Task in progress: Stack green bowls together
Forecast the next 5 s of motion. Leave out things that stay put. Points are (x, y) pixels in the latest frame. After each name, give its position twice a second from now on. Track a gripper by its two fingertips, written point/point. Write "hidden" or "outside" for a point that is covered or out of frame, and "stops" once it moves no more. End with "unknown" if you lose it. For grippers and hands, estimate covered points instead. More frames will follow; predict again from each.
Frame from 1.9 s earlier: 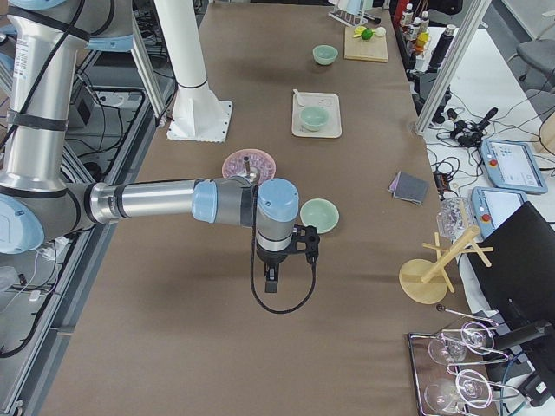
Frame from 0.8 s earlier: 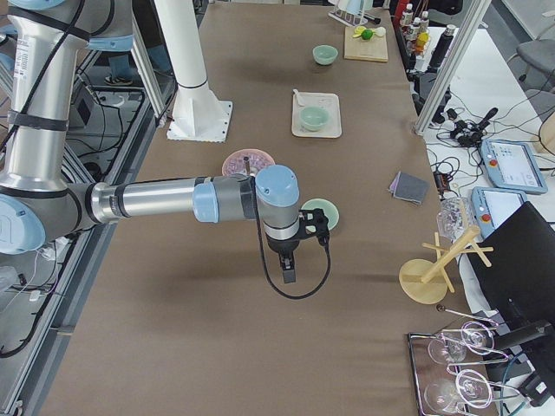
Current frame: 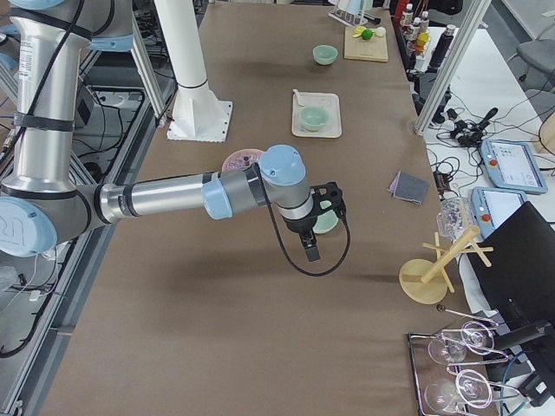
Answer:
robot's left gripper: outside outside/(326, 5) (333, 19)/(333, 26) (332, 34)/(333, 42) (331, 40)/(331, 45) (328, 44)/(327, 48) stops
robot's right gripper: (307, 228)/(315, 256) (307, 230)/(313, 259) (305, 237)/(310, 267) stops

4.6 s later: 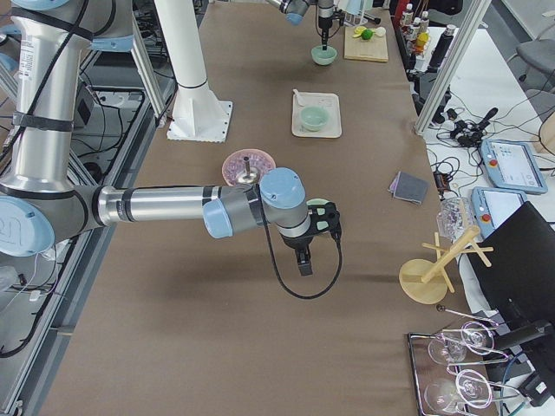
green bowl: (323, 55) (322, 64) (320, 72) (318, 81) (317, 91) (317, 101) (316, 111) stops
robot's left gripper: (324, 48)/(324, 48) (326, 46)/(326, 46) (325, 53)/(325, 54) (316, 72)/(316, 73) (312, 88)/(312, 89) (309, 95)/(310, 96) (312, 102)/(312, 102) stops

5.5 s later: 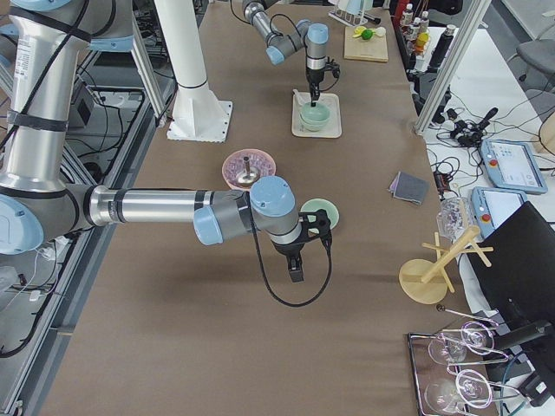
robot's left gripper: (312, 105)/(312, 106) (311, 106)/(311, 106) (311, 106)/(311, 106) (311, 106)/(312, 107) (311, 103)/(313, 107) (312, 91)/(315, 98) (312, 54)/(313, 64) (330, 8)/(326, 18) outside outside outside
robot's right gripper: (296, 246)/(300, 275) (296, 246)/(300, 275) (296, 246)/(300, 275) (296, 246)/(300, 275) (296, 245)/(300, 275) (299, 240)/(303, 270) (308, 224)/(310, 253) (318, 208)/(318, 234) (327, 204)/(325, 226) (331, 204)/(329, 223) (328, 211)/(326, 227)

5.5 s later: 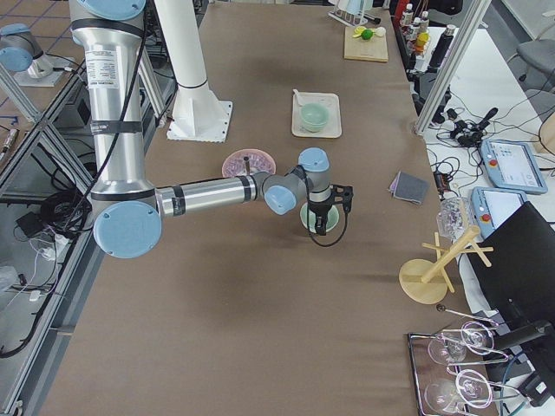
green bowl: (319, 216) (319, 216) (320, 215) (327, 200) (334, 185) (340, 158) (340, 118) (332, 107) (325, 101) (321, 104) (318, 106)
robot's right gripper: (325, 220)/(324, 234) (320, 225)/(318, 235) (316, 229)/(315, 237) (316, 231)/(315, 234) (324, 218)/(324, 220) (341, 171)/(341, 172) (340, 128)/(340, 129) (329, 112)/(329, 113) (322, 111)/(322, 112) (320, 112)/(320, 113) (316, 114)/(316, 115)

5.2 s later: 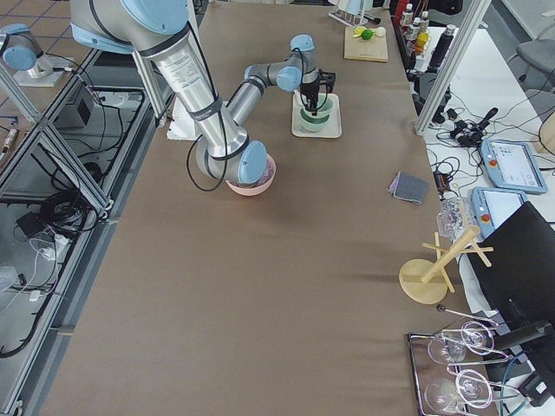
robot's right gripper: (315, 115)/(315, 115) (312, 118)/(312, 119) (312, 120)/(312, 120) (313, 120)/(313, 121) (315, 120)/(315, 121) (314, 119)/(313, 122) (318, 109)/(314, 123) (333, 108)/(331, 123) (345, 130)/(348, 148) (337, 188)/(344, 210) (302, 246)/(307, 273)

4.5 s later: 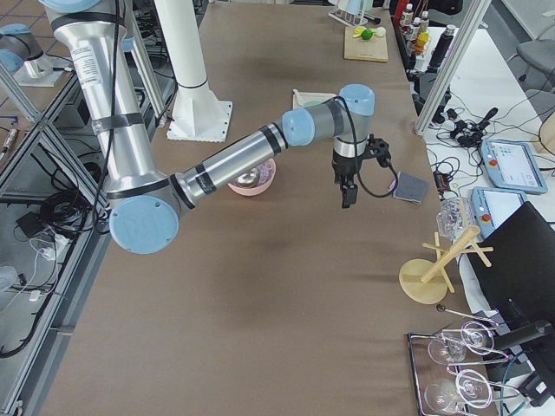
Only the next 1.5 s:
robot's right gripper: (336, 189)/(343, 211) (301, 247)/(307, 274) (281, 275)/(283, 305) (286, 267)/(288, 296)

